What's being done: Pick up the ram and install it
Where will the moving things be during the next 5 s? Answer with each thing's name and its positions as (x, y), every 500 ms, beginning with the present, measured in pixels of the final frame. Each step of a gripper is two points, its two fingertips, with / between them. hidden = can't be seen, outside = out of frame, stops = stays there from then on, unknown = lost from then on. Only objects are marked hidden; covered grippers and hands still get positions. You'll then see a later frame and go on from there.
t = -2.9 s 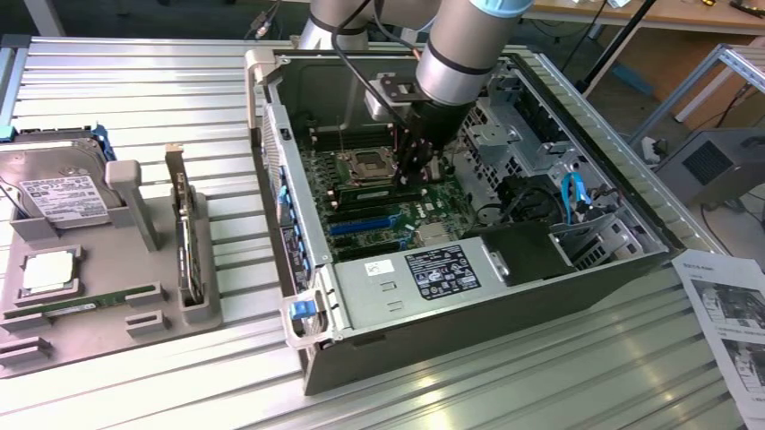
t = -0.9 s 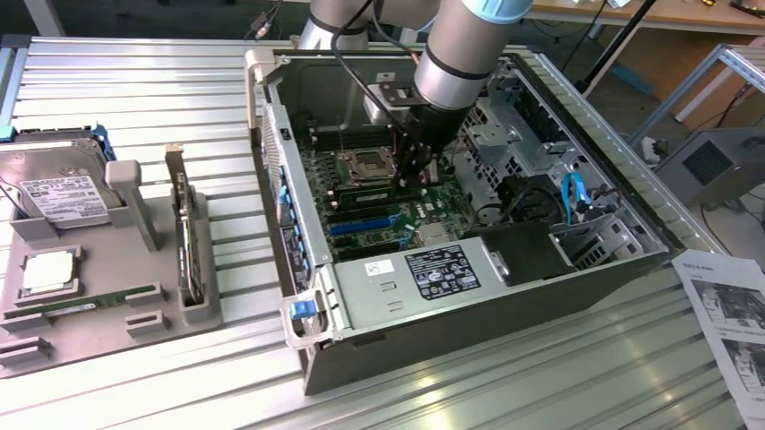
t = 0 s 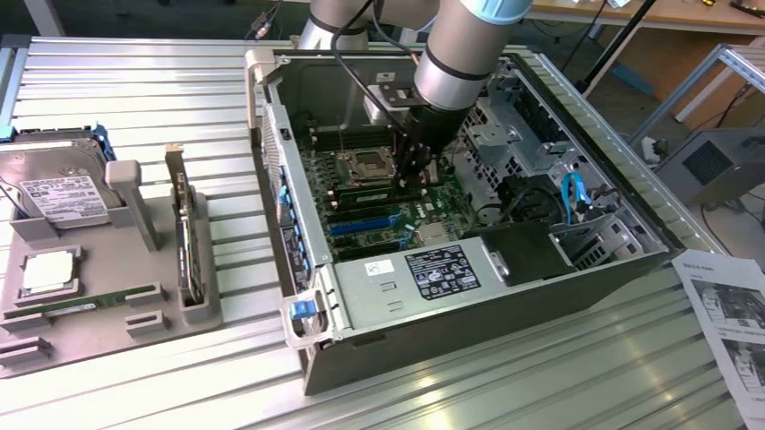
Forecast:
black robot gripper: (397, 189)/(399, 193) (395, 186)/(401, 195) (394, 183)/(403, 197) (392, 180)/(405, 198) (392, 176)/(407, 197) (392, 172)/(409, 196) (392, 168)/(411, 195) (394, 162)/(413, 190) (397, 156)/(415, 184) (399, 149)/(417, 177) (403, 141)/(421, 169)

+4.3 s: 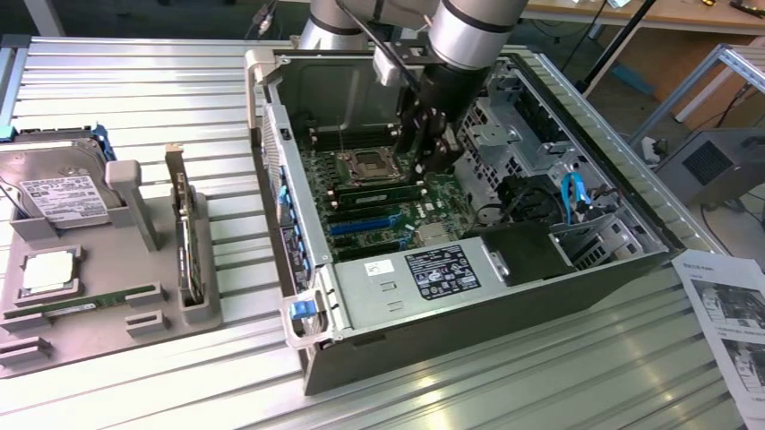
black robot gripper: (398, 152)/(416, 180) (402, 144)/(419, 172) (405, 136)/(423, 165) (409, 128)/(427, 157) (412, 120)/(430, 149) (414, 116)/(432, 144) (415, 113)/(433, 142) (416, 111)/(434, 139) (417, 108)/(435, 137) (419, 110)/(433, 135) (420, 114)/(431, 133)

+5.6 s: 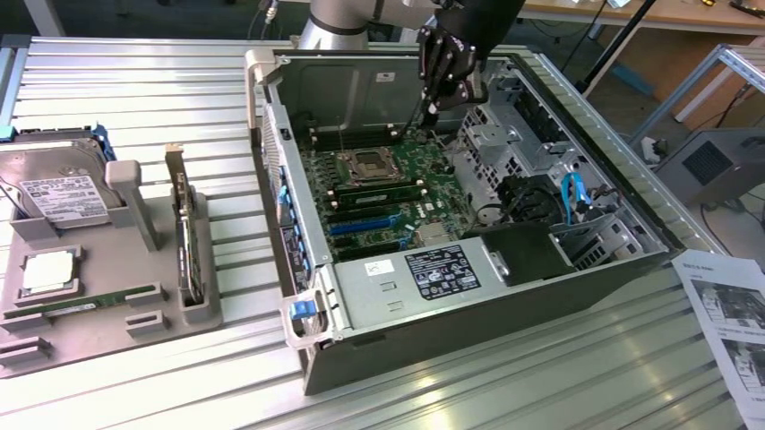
black robot gripper: (424, 123)/(427, 128) (424, 123)/(427, 128) (426, 123)/(428, 127) (428, 122)/(430, 127) (445, 121)/(447, 126) (446, 125)/(448, 130) (443, 131)/(445, 136) (440, 136)/(443, 141) (438, 141)/(440, 146) (435, 147)/(438, 151) (433, 152)/(435, 157)

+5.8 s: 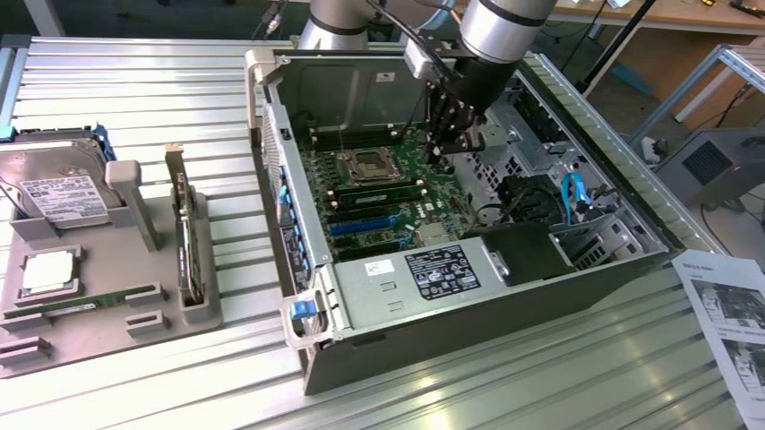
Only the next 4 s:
black robot gripper: (429, 160)/(432, 165) (427, 165)/(429, 169) (424, 169)/(427, 174) (422, 172)/(425, 177) (421, 175)/(424, 179) (420, 177)/(422, 182) stops

